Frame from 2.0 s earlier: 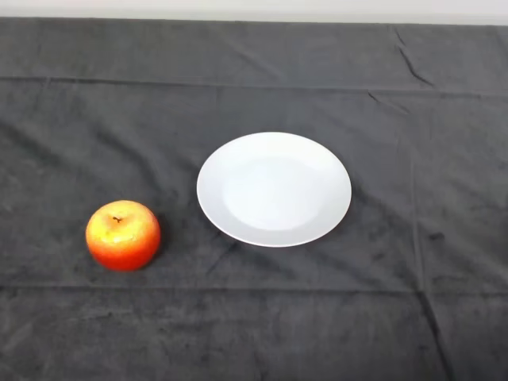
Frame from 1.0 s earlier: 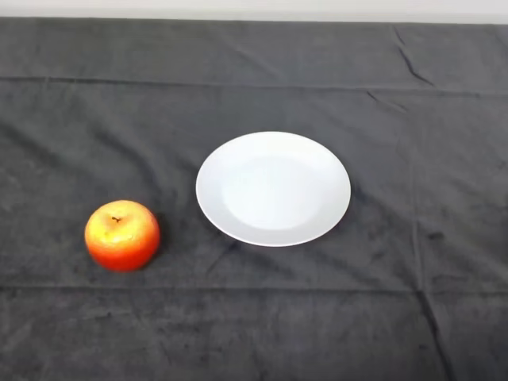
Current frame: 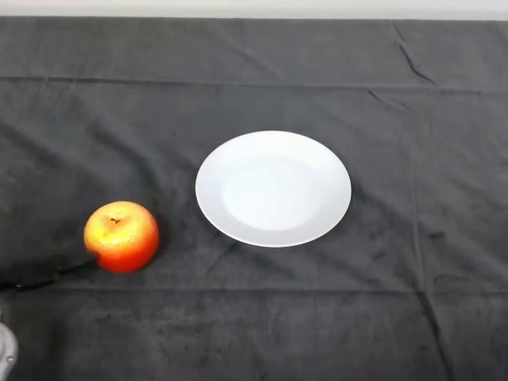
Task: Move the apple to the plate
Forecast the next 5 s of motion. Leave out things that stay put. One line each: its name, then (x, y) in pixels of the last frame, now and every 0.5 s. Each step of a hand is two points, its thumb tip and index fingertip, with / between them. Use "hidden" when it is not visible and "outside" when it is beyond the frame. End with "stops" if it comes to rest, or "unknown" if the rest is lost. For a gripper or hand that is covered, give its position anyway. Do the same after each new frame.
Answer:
red and yellow apple: (123, 235) (129, 231) (145, 221) (161, 209) (175, 199) (224, 164) (233, 182) (246, 174) (317, 159) (287, 187) (310, 183)
black robot hand: (98, 256)/(0, 175) (171, 262)/(47, 132) (194, 251)/(148, 164) (207, 238)/(177, 164) (217, 229)/(191, 156) (262, 198)/(244, 120) (268, 216)/(256, 140) (270, 220)/(239, 117) (271, 226)/(219, 89) (236, 214)/(167, 62) (158, 225)/(15, 87)

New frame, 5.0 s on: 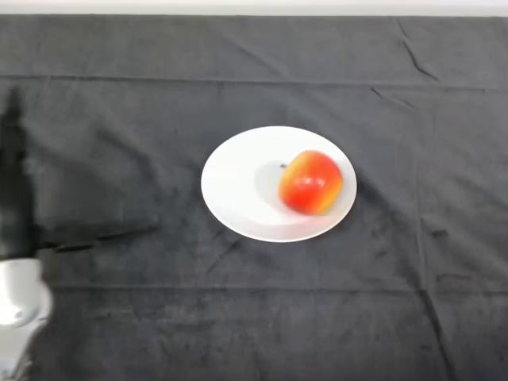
red and yellow apple: (310, 183) (317, 153) (312, 187) (299, 193) (319, 163) (306, 176) (297, 190) (319, 179) (317, 164) (322, 176) (315, 166)
black robot hand: (158, 225)/(15, 87) (27, 248)/(0, 167) outside outside outside outside outside outside outside outside outside

